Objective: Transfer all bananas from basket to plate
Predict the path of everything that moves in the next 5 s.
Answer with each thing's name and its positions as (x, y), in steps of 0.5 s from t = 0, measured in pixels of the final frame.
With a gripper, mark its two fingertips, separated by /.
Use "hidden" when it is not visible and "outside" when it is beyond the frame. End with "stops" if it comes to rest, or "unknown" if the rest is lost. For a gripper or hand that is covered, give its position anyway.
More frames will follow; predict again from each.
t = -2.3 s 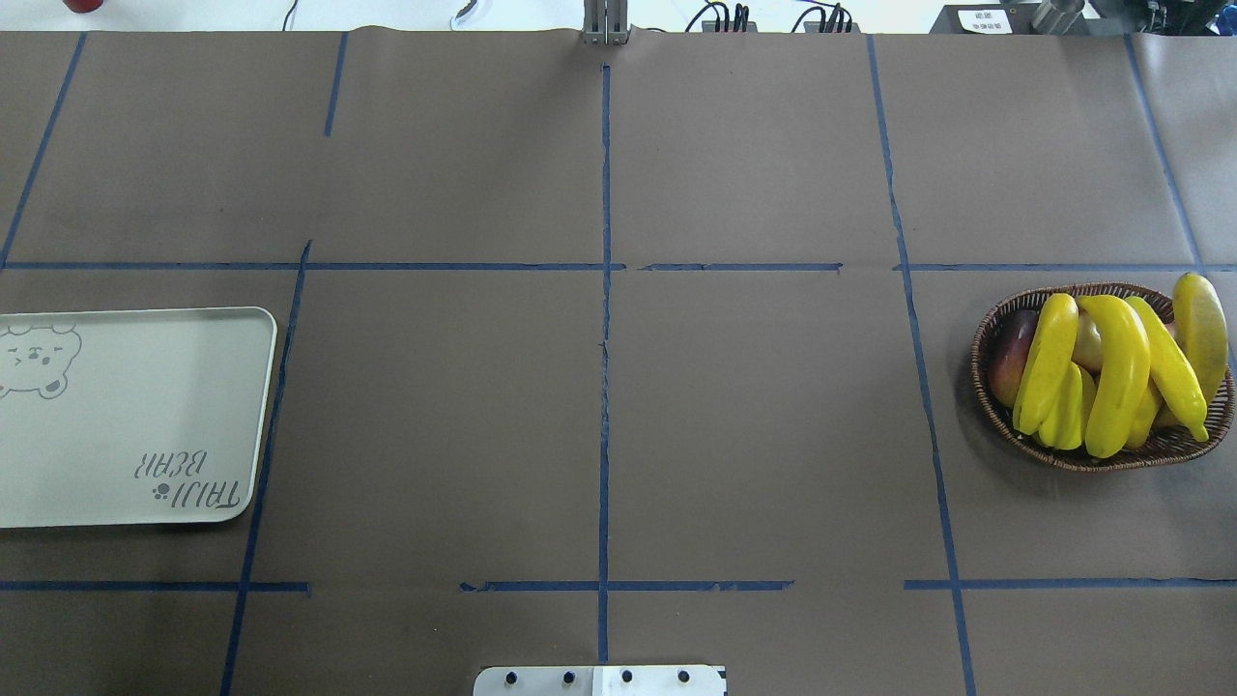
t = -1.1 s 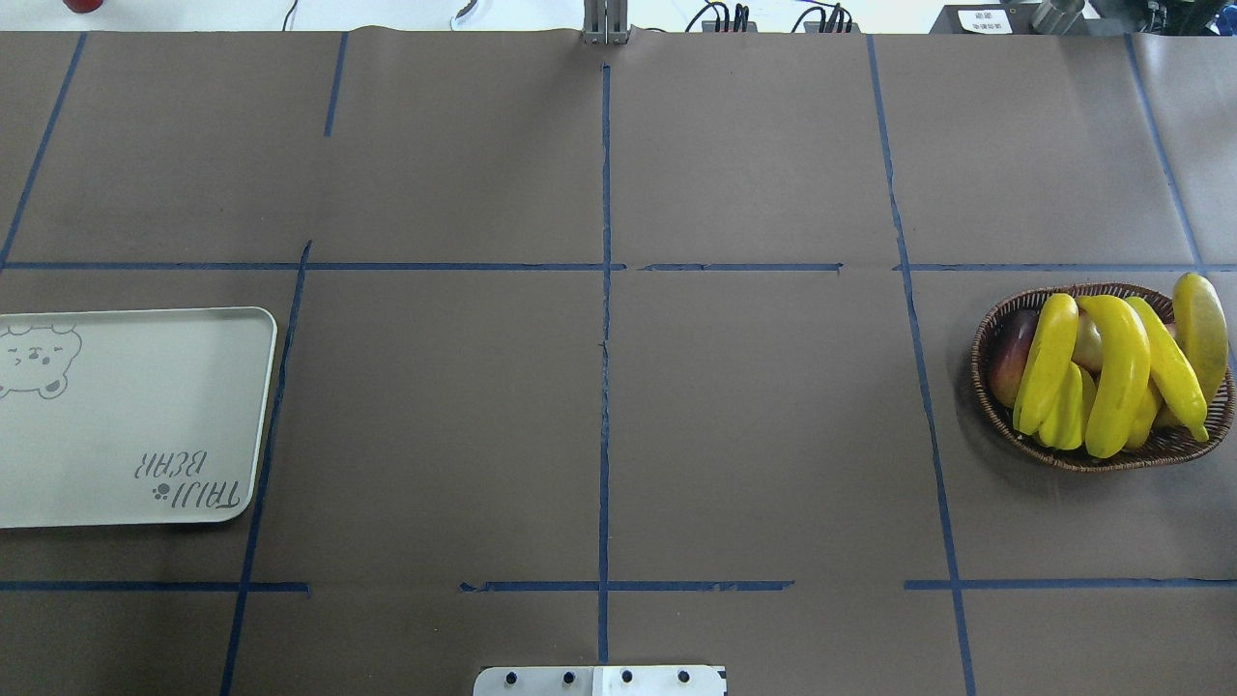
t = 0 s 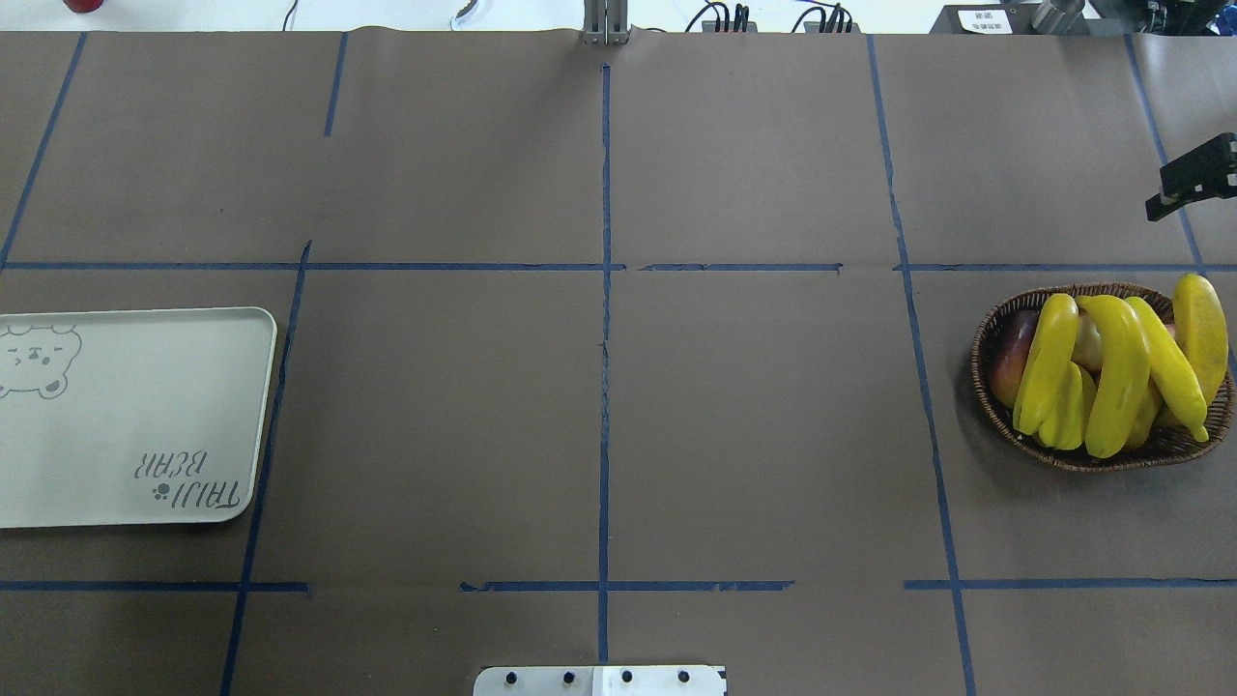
short yellow banana: (1046, 362) (1046, 362) (1046, 362) (1046, 362) (1046, 362) (1046, 362) (1042, 361) (969, 343) (895, 325) (816, 307) (716, 286)
robot's right gripper: (1164, 216)/outside (1032, 230)/(1116, 244) (1007, 269)/(1090, 285) (1001, 301)/(1084, 314) (1008, 309)/(1088, 321) (1013, 315)/(1083, 325) (1016, 320)/(1074, 327) (1022, 316)/(1058, 320) (988, 299)/(1024, 306) (827, 246)/(857, 266) (714, 219)/(737, 246)

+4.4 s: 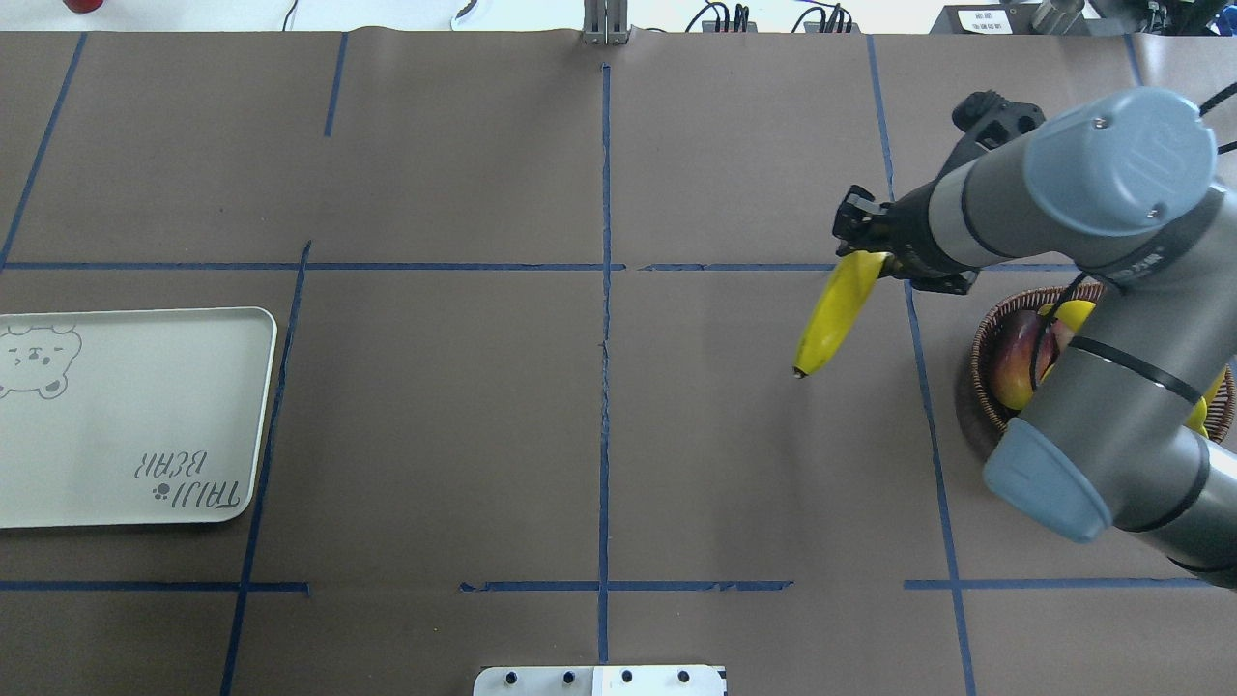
short yellow banana: (837, 311) (737, 290) (637, 269) (551, 255) (483, 250) (429, 274) (404, 282) (397, 282) stops
robot's left gripper: outside outside outside/(55, 182) (140, 207)/(188, 223) (269, 219)/(306, 238) (318, 246)/(354, 265) (338, 272)/(372, 292) (361, 294)/(395, 314) (379, 306)/(402, 320) stops
robot's right gripper: (867, 253)/(899, 271) (730, 224)/(754, 249) (657, 211)/(677, 239) (597, 201)/(614, 231) (528, 200)/(545, 231) (470, 218)/(491, 249) (437, 227)/(459, 258) (430, 225)/(452, 256) (426, 225)/(449, 257) (416, 221)/(458, 275) (406, 218)/(466, 283)

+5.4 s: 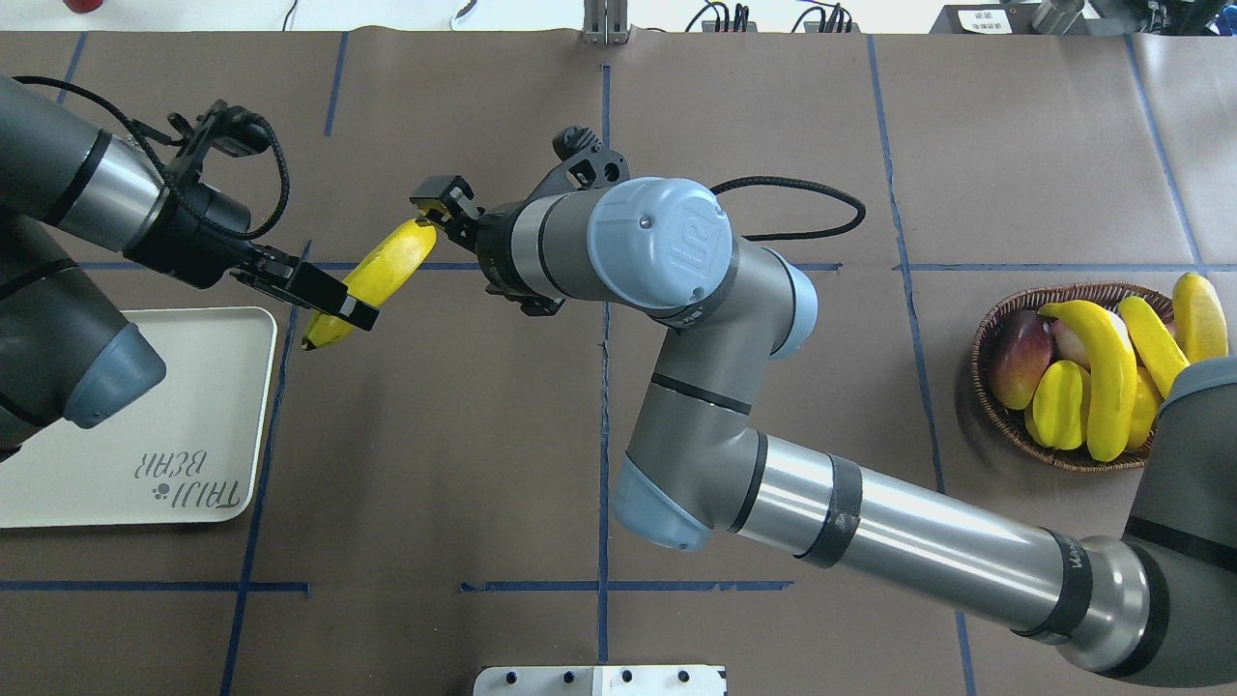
short yellow banana: (375, 280) (228, 289) (157, 298) (71, 333) (35, 378) (39, 413) (48, 420) stops
robot's left gripper: (350, 316)/(366, 320) (227, 321)/(246, 323) (144, 337)/(168, 336) (51, 368)/(79, 374) outside/(17, 430) outside/(19, 455) outside/(38, 449) outside/(60, 351) outside/(68, 317) stops
robot's right gripper: (442, 222)/(506, 281) (558, 238)/(631, 279) (662, 235)/(741, 264) (754, 225)/(840, 239) (829, 213)/(916, 217) (866, 210)/(952, 210) (875, 215)/(960, 214) (940, 218)/(1021, 200) (1035, 263)/(1111, 234) (1057, 287)/(1132, 261) (1056, 298)/(1128, 272)

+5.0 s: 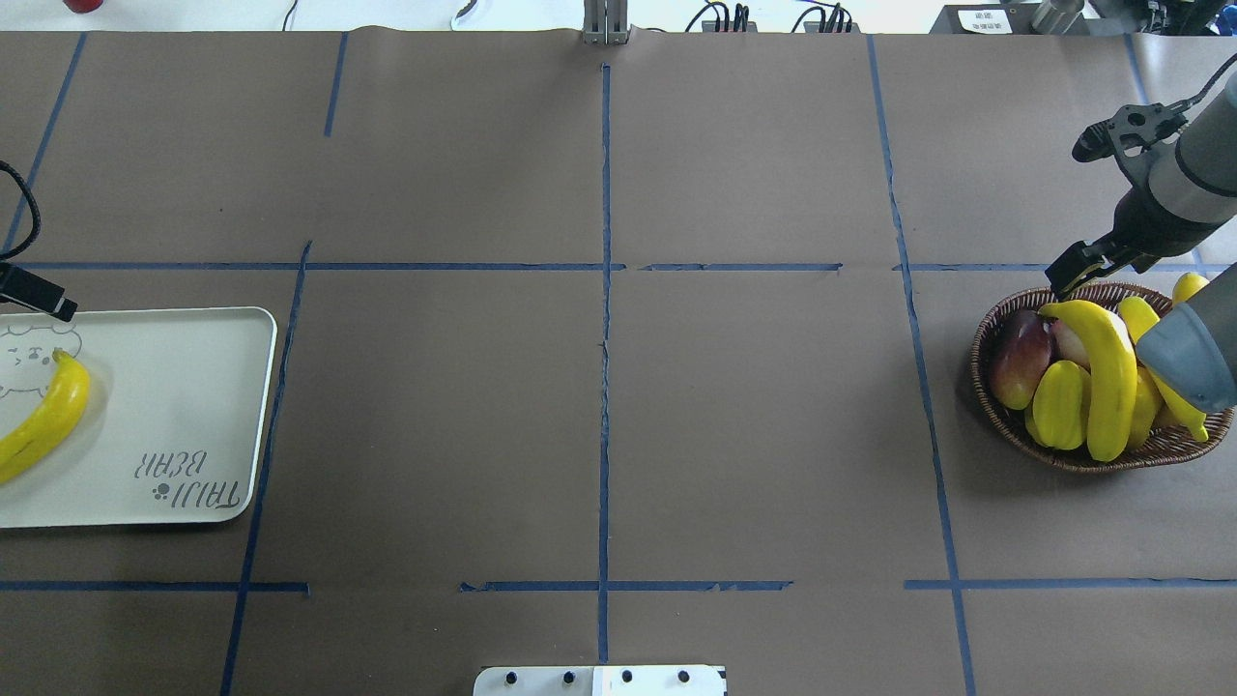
long curved yellow banana: (1107, 373) (1107, 373) (1107, 373) (1107, 373) (1107, 373) (1107, 373) (1107, 373) (1078, 366) (1018, 351) (957, 336) (886, 326)
robot's left gripper: (2, 296)/(71, 314) (2, 296)/(71, 314) (2, 296)/(71, 314) (2, 296)/(71, 314) (3, 296)/(71, 314) (3, 295)/(72, 313) (3, 295)/(72, 313) (3, 295)/(72, 313) (4, 296)/(73, 314) (20, 282)/(89, 297) (82, 252)/(155, 252)
robot's right gripper: (1057, 297)/(1128, 271) (1053, 315)/(1123, 289) (1053, 334)/(1121, 307) (1055, 343)/(1115, 319) (1061, 346)/(1114, 325) (1066, 345)/(1107, 329) (1070, 344)/(1102, 331) (1071, 343)/(1103, 330) (1081, 340)/(1118, 326) (1006, 288)/(1045, 280) (878, 278)/(913, 281)

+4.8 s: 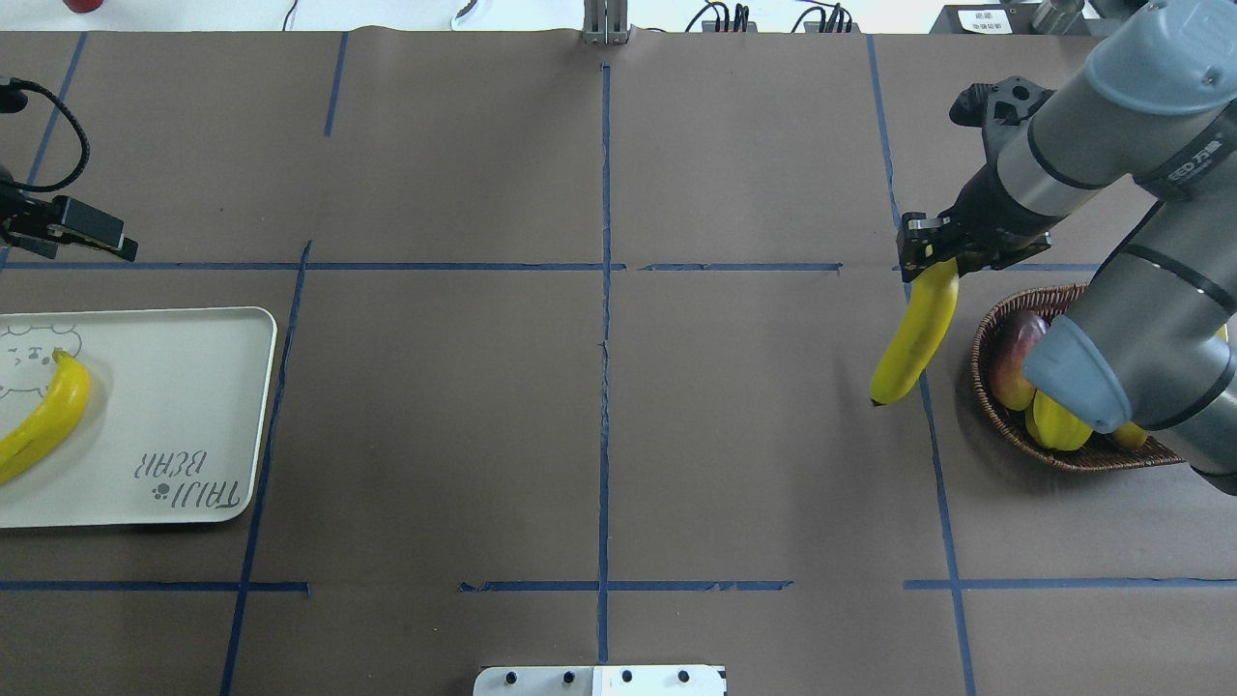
long curved yellow banana: (918, 327) (828, 325) (765, 309) (733, 311) (708, 317) (679, 323) (648, 329) (615, 333) (576, 334) (540, 331) (533, 331)
robot's left gripper: (51, 258)/(123, 264) (171, 263)/(243, 257) (293, 292)/(362, 292) (360, 315)/(420, 325) (406, 328)/(454, 349) (433, 337)/(467, 368) (455, 344)/(484, 379) (470, 347)/(500, 382) (472, 350)/(503, 385) (476, 358)/(506, 394) (484, 368)/(515, 405)
robot's right gripper: (920, 274)/(957, 274) (830, 275)/(863, 284) (773, 257)/(805, 270) (738, 256)/(770, 269) (707, 264)/(739, 276) (684, 271)/(717, 282) (650, 274)/(684, 288) (608, 279)/(642, 293) (570, 279)/(606, 294) (547, 275)/(584, 292) (543, 274)/(579, 290)

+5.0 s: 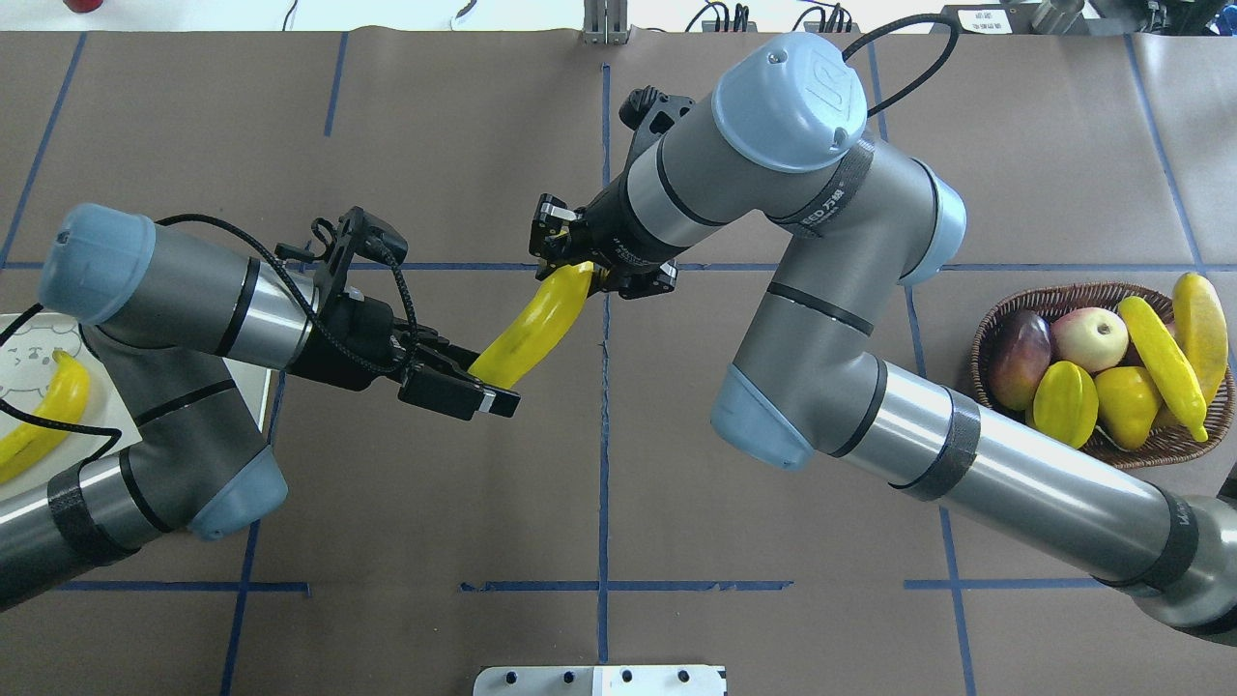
long curved yellow banana: (534, 331) (525, 336) (515, 337) stops
robot's right gripper: (544, 273)/(580, 290) (534, 280)/(571, 297) (525, 282)/(562, 299) stops

